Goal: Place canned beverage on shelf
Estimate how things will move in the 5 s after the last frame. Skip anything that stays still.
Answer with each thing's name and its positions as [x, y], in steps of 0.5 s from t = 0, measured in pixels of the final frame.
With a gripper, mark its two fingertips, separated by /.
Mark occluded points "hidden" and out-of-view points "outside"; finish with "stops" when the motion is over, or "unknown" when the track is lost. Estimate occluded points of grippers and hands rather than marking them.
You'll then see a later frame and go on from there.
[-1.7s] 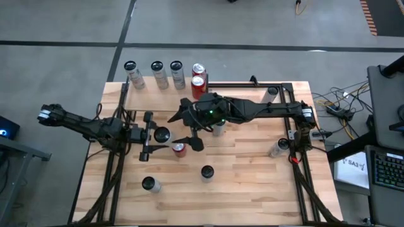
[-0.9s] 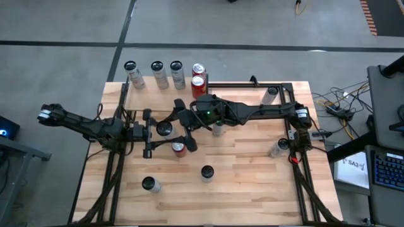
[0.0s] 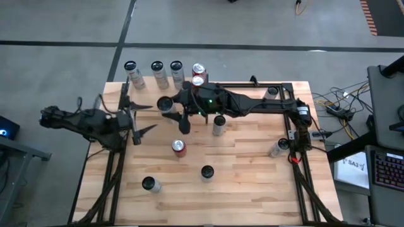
slim silver can with black lid: [167, 109] [163, 102] [158, 95] [157, 93] stops
robot's left gripper: [152, 106]/[157, 123] [136, 100]/[141, 116] [125, 96]/[129, 112] stops
robot's right gripper: [162, 112]/[164, 101] [156, 99]/[162, 90] [150, 94]/[156, 86] [151, 94]/[157, 86] [153, 91]/[160, 84] [153, 91]/[162, 83] [153, 90]/[163, 81] [151, 84]/[162, 74] [163, 89]/[168, 82] [167, 92]/[167, 92] [165, 91]/[165, 90]

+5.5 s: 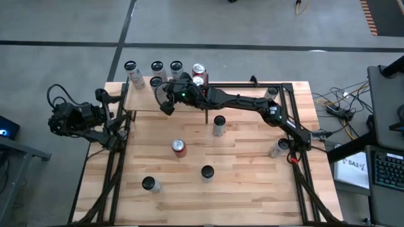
robot's left gripper: [125, 97]/[129, 114] [142, 99]/[148, 114] [156, 112]/[159, 118] [161, 104]/[161, 104] [163, 100]/[163, 100] [162, 97]/[162, 97] [163, 94]/[163, 94] [155, 94]/[155, 94] [159, 93]/[159, 93] [159, 90]/[159, 90] [160, 89]/[160, 89]
robot's right gripper: [164, 88]/[164, 88] [173, 88]/[173, 88] [191, 89]/[191, 89] [198, 102]/[198, 102] [209, 106]/[209, 106] [210, 106]/[210, 106] [210, 106]/[210, 106] [210, 106]/[210, 106] [211, 101]/[211, 101] stops

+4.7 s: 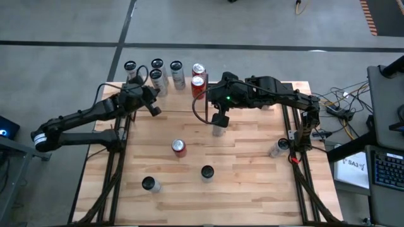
robot's left gripper: [159, 90]/[159, 90] [160, 88]/[160, 88] [160, 88]/[160, 88] [169, 116]/[169, 116] [163, 133]/[163, 133] [158, 139]/[158, 139] [157, 143]/[157, 143] [154, 133]/[154, 133] [150, 126]/[150, 126] [146, 122]/[146, 122] [146, 121]/[146, 121]
robot's right gripper: [211, 101]/[211, 101] [211, 101]/[211, 101] [211, 101]/[211, 101] [205, 108]/[205, 108] [202, 128]/[202, 128] [203, 136]/[203, 136] [210, 133]/[210, 133] [216, 120]/[216, 120] [218, 112]/[218, 112] [221, 110]/[225, 108] [221, 115]/[228, 110]

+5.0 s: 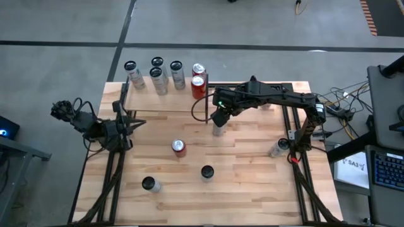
slim patterned can with black lid: [269, 98] [269, 98] [269, 98] [269, 98] [269, 98] [269, 98] [270, 97] [272, 88] [262, 67] [229, 74] [200, 108]
robot's left gripper: [146, 121]/[146, 121] [146, 121]/[146, 121] [146, 121]/[146, 121] [146, 121]/[146, 121] [146, 121]/[146, 121] [146, 121]/[146, 121] [146, 121]/[146, 121] [146, 121]/[146, 121] [152, 127]/[152, 127] [161, 132]/[161, 132] [161, 130]/[161, 131]
robot's right gripper: [222, 115]/[228, 110] [211, 119]/[218, 115] [238, 98]/[246, 95] [251, 85]/[263, 83] [260, 88]/[275, 86] [266, 93]/[281, 90] [268, 98]/[279, 95] [271, 91]/[281, 89] [265, 68]/[274, 66] [233, 85]/[239, 77] [207, 118]/[210, 107]

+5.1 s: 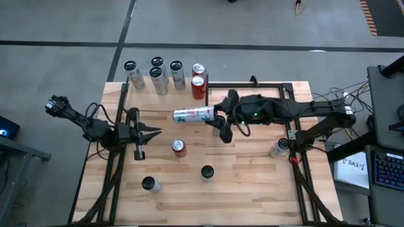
slim patterned can with black lid: [194, 115] [191, 129] [191, 131] [191, 131] [191, 130] [191, 131] [190, 127] [178, 120] [158, 113] [154, 118] [155, 125]
robot's left gripper: [161, 130]/[161, 131] [166, 120]/[170, 131] [173, 123]/[178, 138] [176, 124]/[182, 138] [183, 124]/[189, 138] [186, 122]/[192, 137] [186, 122]/[191, 132] [169, 113]/[176, 123] [154, 109]/[162, 117] [146, 112]/[155, 121] [150, 121]/[158, 130]
robot's right gripper: [205, 121]/[208, 110] [201, 135]/[202, 123] [200, 136]/[202, 125] [201, 136]/[203, 125] [201, 136]/[203, 125] [201, 135]/[203, 124] [200, 134]/[203, 123] [196, 128]/[199, 113] [178, 125]/[182, 110] [173, 123]/[177, 109] [173, 123]/[176, 108]

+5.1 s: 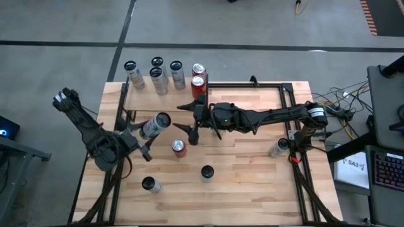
slim patterned can with black lid: [155, 125] [162, 148] [159, 136] [156, 127] [155, 123] [155, 121] [154, 120] [153, 120] [153, 120] [157, 117] [167, 117]
robot's left gripper: [150, 120]/[158, 130] [161, 138]/[163, 152] [162, 143]/[163, 157] [154, 121]/[160, 132] [151, 118]/[158, 128] [150, 115]/[158, 125] [150, 115]/[158, 125] [150, 115]/[158, 125] [149, 114]/[159, 126] [148, 112]/[159, 126] [152, 119]/[161, 135]
robot's right gripper: [172, 123]/[176, 108] [173, 124]/[176, 109] [174, 125]/[177, 111] [171, 123]/[175, 108] [167, 121]/[171, 106] [158, 126]/[161, 111] [143, 125]/[146, 113] [143, 125]/[146, 113] [143, 126]/[146, 114] [149, 122]/[151, 110] [166, 121]/[168, 109]

